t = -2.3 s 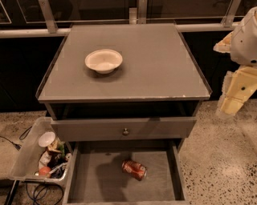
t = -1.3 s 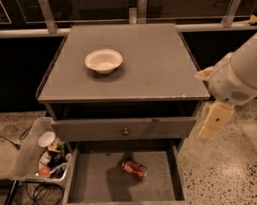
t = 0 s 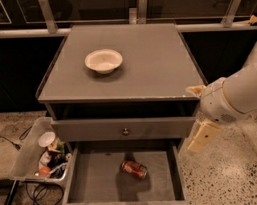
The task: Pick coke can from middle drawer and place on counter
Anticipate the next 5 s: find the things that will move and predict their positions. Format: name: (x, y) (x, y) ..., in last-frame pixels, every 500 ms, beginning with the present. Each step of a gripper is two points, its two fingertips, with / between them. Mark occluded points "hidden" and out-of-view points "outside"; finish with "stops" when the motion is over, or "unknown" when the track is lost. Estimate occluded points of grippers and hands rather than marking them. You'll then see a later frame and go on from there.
white robot gripper with yellow fingers: (186, 89)/(190, 153) (171, 105)/(172, 164) (162, 120)/(160, 175) (158, 130)/(155, 182) (156, 133)/(152, 185) (154, 135)/(149, 184) (150, 139)/(145, 185) (147, 143)/(141, 187) (143, 146)/(137, 188) (140, 148)/(133, 189) (139, 150)/(131, 190)

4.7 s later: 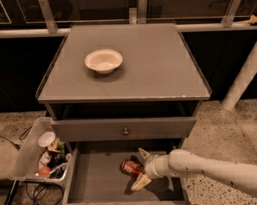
red coke can: (134, 169) (134, 169) (134, 169) (134, 169) (134, 169) (134, 169) (135, 168) (141, 163) (149, 156) (153, 146) (154, 136)
white robot gripper with yellow fingers: (139, 149)/(132, 190) (139, 151)/(130, 190) (138, 152)/(128, 190) (138, 155)/(126, 188) (135, 158)/(127, 181) (133, 160)/(128, 176) (135, 160)/(129, 175) (139, 153)/(135, 170) (145, 146)/(143, 163) (149, 135)/(147, 154) (149, 125)/(147, 146)

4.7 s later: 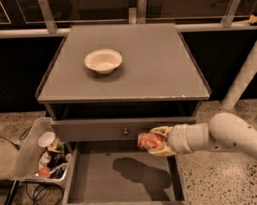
red coke can: (154, 142) (153, 133) (152, 124) (155, 109) (165, 82) (165, 73) (161, 69) (156, 56) (157, 56) (156, 61) (152, 66)
white robot gripper with yellow fingers: (150, 131)/(148, 151) (148, 121)/(147, 143) (146, 111)/(146, 135) (149, 95)/(149, 121) (159, 68)/(159, 96) (158, 59)/(159, 88) (154, 56)/(156, 83) (152, 43)/(151, 67) (154, 43)/(150, 64) (155, 48)/(148, 66) (152, 53)/(144, 70)

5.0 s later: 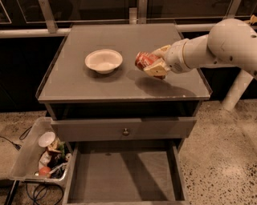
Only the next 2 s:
white robot gripper with yellow fingers: (152, 53)/(144, 70) (150, 54)/(142, 70) (149, 55)/(141, 71) (150, 53)/(139, 75) (158, 47)/(138, 86)

